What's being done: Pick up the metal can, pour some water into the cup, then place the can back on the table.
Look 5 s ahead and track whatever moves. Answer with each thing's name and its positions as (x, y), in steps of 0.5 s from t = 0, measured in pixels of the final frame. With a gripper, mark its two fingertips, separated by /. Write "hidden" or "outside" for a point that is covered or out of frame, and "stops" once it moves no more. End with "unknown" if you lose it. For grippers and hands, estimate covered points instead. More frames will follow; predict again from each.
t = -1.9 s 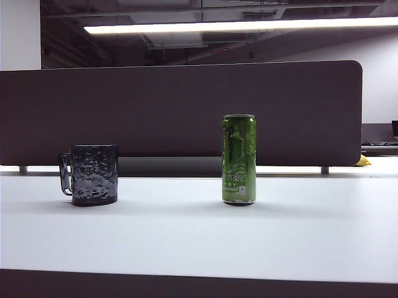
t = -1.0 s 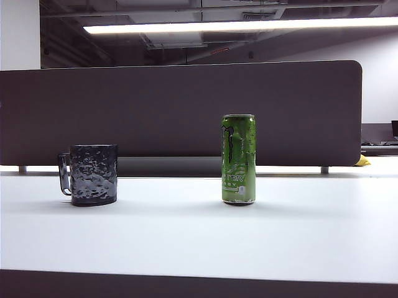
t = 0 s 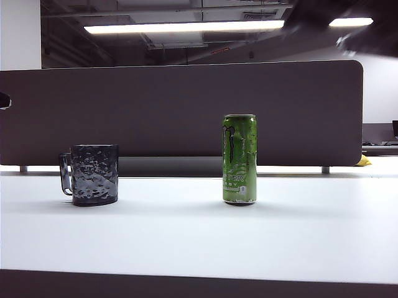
green Monster energy can: (239, 160) (239, 160) (239, 160) (239, 160) (239, 160) (239, 160) (238, 160) (238, 160) (237, 160) (220, 142) (196, 121)
robot's left gripper: (13, 103)/(13, 103) (13, 103)/(13, 103) (13, 103)/(13, 103) (13, 103)/(13, 103) (13, 103)/(13, 103) (13, 103)/(13, 103) (13, 103)/(13, 103) (13, 103)/(13, 103) (13, 103)/(13, 103) (13, 103)/(13, 103) outside
robot's right gripper: (275, 27)/(334, 43) (199, 110)/(250, 118) (221, 113)/(268, 123) (207, 135)/(251, 143) (211, 139)/(256, 146) (211, 139)/(256, 146) (215, 140)/(250, 145) (219, 141)/(247, 144) (218, 141)/(244, 143) (200, 126)/(226, 128) (175, 106)/(200, 106)

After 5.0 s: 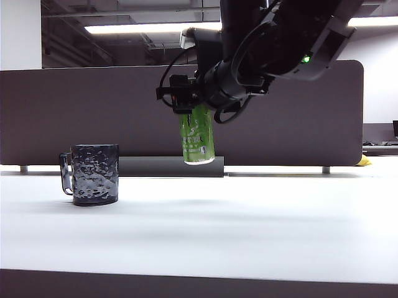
green Monster energy can: (195, 120) (178, 111) (156, 112) (144, 112) (139, 114) (134, 120) (133, 121) (131, 127) stops
robot's right gripper: (175, 106)/(199, 105) (155, 95)/(179, 93) (132, 98)/(155, 93) (118, 105)/(139, 95) (115, 105)/(135, 94) (107, 115)/(125, 101) (108, 119)/(124, 102) (107, 133)/(119, 113) (110, 137)/(120, 115) (111, 134)/(119, 111) (112, 134)/(118, 111)

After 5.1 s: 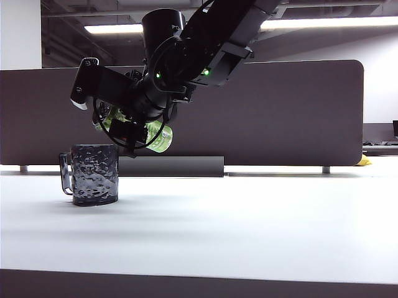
green Monster energy can: (133, 127) (133, 126) (133, 125) (134, 124) (131, 122) (131, 122) (131, 122) (137, 122) (132, 117) (142, 113) (184, 116)
robot's right gripper: (112, 134)/(118, 111) (112, 134)/(117, 111) (112, 134)/(117, 111) (114, 133)/(118, 109) (111, 132)/(114, 107) (111, 131)/(114, 107) (111, 131)/(114, 106) (113, 131)/(117, 107) (109, 120)/(121, 99) (116, 95)/(140, 87) (163, 102)/(187, 102)

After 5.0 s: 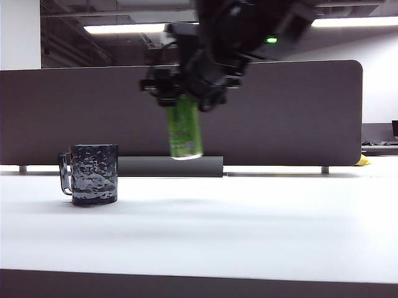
green Monster energy can: (183, 115) (222, 150) (231, 158) stops
robot's left gripper: outside (22, 101)/(22, 101) (22, 101)/(22, 101) (22, 101)/(22, 101) (22, 101)/(22, 101) (22, 101)/(22, 101) (9, 104)/(9, 104) outside stops
robot's right gripper: (161, 102)/(185, 101) (209, 133)/(234, 135) (210, 137)/(236, 140) (211, 138)/(237, 140) (208, 138)/(240, 141) (203, 133)/(247, 137) (203, 97)/(245, 105) outside outside stops

